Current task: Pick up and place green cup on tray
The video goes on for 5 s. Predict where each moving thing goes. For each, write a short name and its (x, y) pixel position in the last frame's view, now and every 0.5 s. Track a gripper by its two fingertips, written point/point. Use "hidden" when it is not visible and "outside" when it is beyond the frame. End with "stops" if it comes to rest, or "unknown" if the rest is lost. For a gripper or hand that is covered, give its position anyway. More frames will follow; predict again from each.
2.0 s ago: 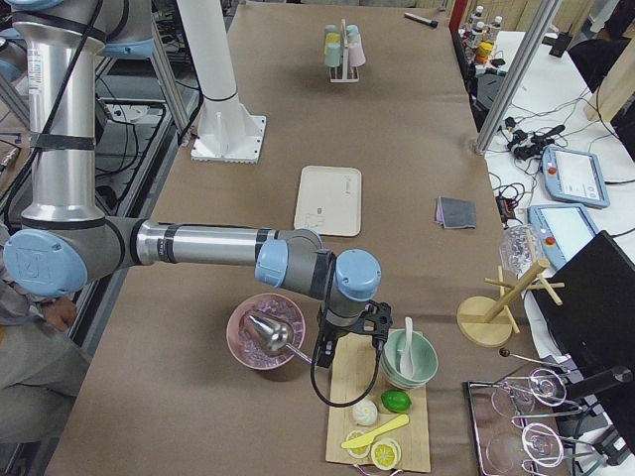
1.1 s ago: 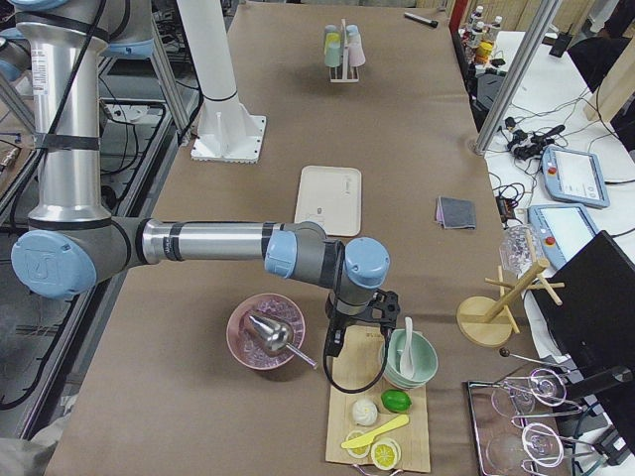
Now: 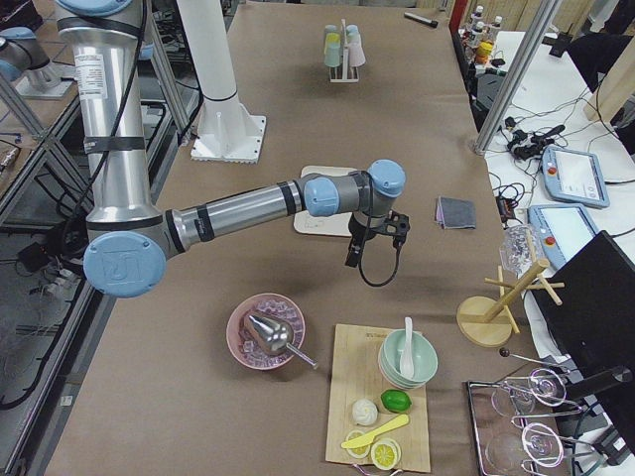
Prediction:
robot's left gripper: outside outside outside outside (344, 3)/(347, 11) (330, 21)/(335, 29) (315, 33)/(320, 42) (293, 55)/(296, 66) (277, 59)/(276, 74) (277, 49)/(273, 68) (280, 54)/(275, 73)
robot's right gripper: (354, 240)/(348, 266) (350, 224)/(346, 248) (348, 224)/(346, 247) (343, 222)/(341, 243) (338, 221)/(336, 239) (332, 225)/(331, 239) (328, 229)/(327, 241) (327, 232)/(326, 242) (327, 233)/(326, 242) stops

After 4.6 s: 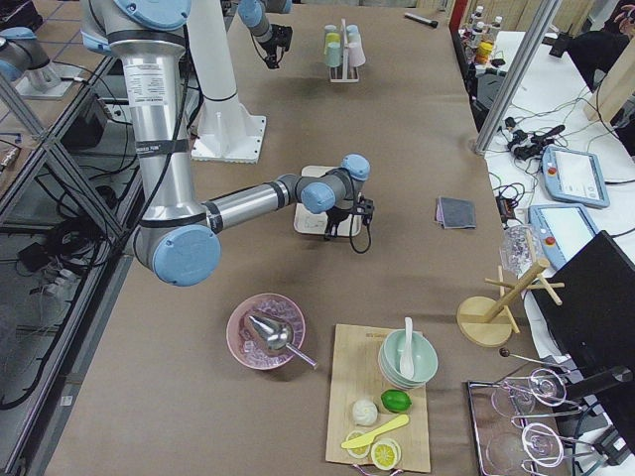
cream rectangular tray: (328, 200) (328, 201) (329, 200) (332, 193) (334, 187) (338, 174) (341, 157) (344, 141) (340, 126) (334, 118) (332, 117)
robot's left gripper: (277, 49)/(273, 69) (280, 54)/(276, 73) (285, 55)/(280, 74) (288, 59)/(281, 77) (291, 60)/(281, 77) (299, 59)/(287, 75) (305, 59)/(290, 71) (311, 61)/(296, 67) (313, 67)/(299, 66) stops
robot's right gripper: (327, 234)/(326, 241) (327, 237)/(327, 239) (327, 236)/(327, 237) (330, 227)/(330, 228) (332, 217)/(332, 218) (335, 205)/(335, 206) (340, 188)/(340, 189) (344, 168)/(344, 169) (340, 150)/(340, 151) (333, 141)/(333, 142) (333, 138)/(333, 139)

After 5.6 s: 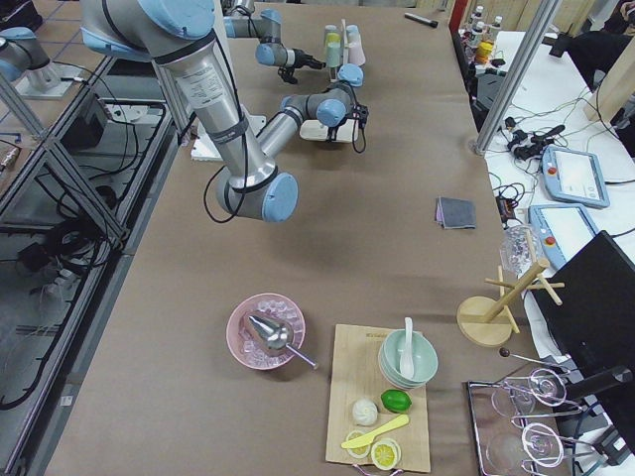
robot's left gripper: (320, 67)/(308, 60) (324, 68)/(312, 61) (327, 66)/(315, 58) (328, 65)/(317, 58) (330, 65)/(319, 58) (332, 66)/(321, 59) (333, 67)/(322, 60) (334, 66)/(323, 58) stops
robot's right gripper: (328, 142)/(328, 143) (328, 144)/(328, 145) (343, 137)/(341, 153) (365, 154)/(364, 176) (383, 176)/(389, 199) (399, 219)/(410, 245) (381, 260)/(391, 289) (367, 290)/(373, 323) (354, 304)/(356, 338) (351, 302)/(349, 337) (352, 307)/(350, 342)

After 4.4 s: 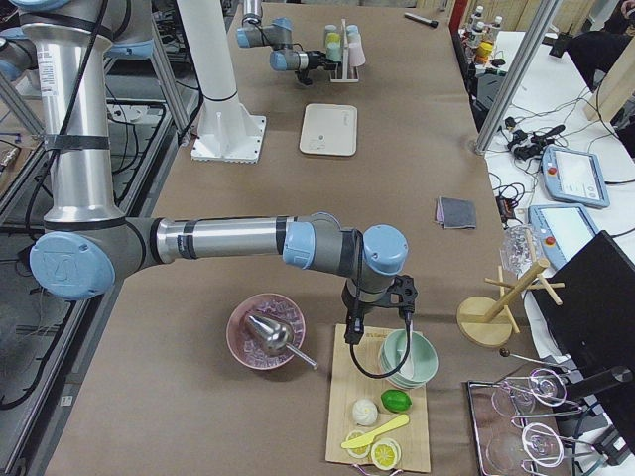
green cup: (334, 54) (335, 53) (335, 52) (335, 46) (335, 39) (335, 34) (335, 29) (334, 33) (334, 41) (331, 47) (327, 52)
robot's left gripper: (336, 66)/(326, 58) (335, 65)/(327, 59) (336, 63)/(328, 57) (337, 59)/(329, 53) (336, 51)/(328, 47) (336, 46)/(328, 42) (336, 40)/(327, 36) (336, 41)/(327, 40) (337, 48)/(328, 53) (336, 54)/(327, 65) (331, 59)/(322, 71)
robot's right gripper: (351, 302)/(349, 337) (352, 306)/(351, 341) (350, 309)/(348, 345) (348, 313)/(345, 348) stops

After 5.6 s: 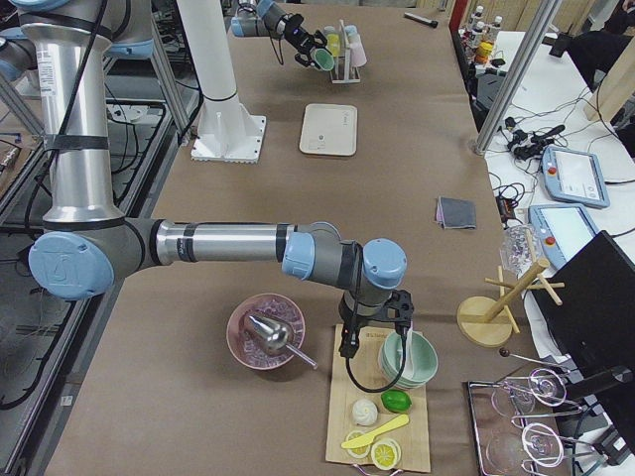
green cup: (321, 58) (321, 72) (322, 86) (326, 97) (330, 109) (332, 111) (334, 113) (334, 115) (334, 117) stops
robot's left gripper: (328, 57)/(318, 69) (325, 68)/(316, 78) (327, 85)/(318, 94) (334, 96)/(324, 106) (336, 106)/(326, 117) (337, 110)/(327, 122) (338, 109)/(328, 121) (339, 108)/(328, 121) (339, 109)/(328, 122) (336, 111)/(325, 122) (334, 115)/(323, 124)

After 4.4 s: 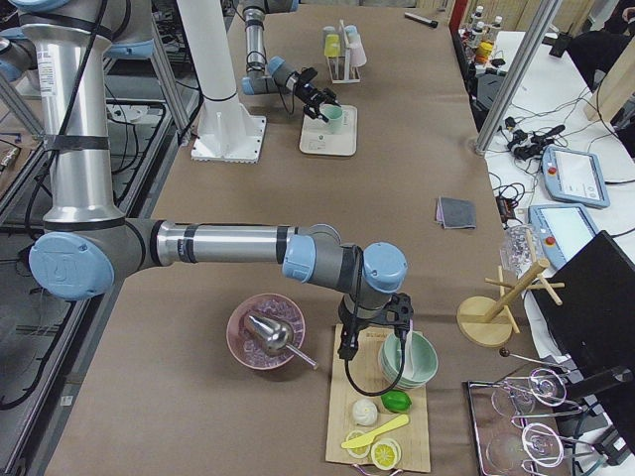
robot's left gripper: (337, 111)/(325, 122) (334, 115)/(323, 124) (335, 112)/(322, 122) (340, 103)/(327, 113) (350, 88)/(336, 97) (371, 75)/(358, 84) (395, 56)/(384, 65) (406, 29)/(400, 37) (406, 7)/(405, 15) outside outside

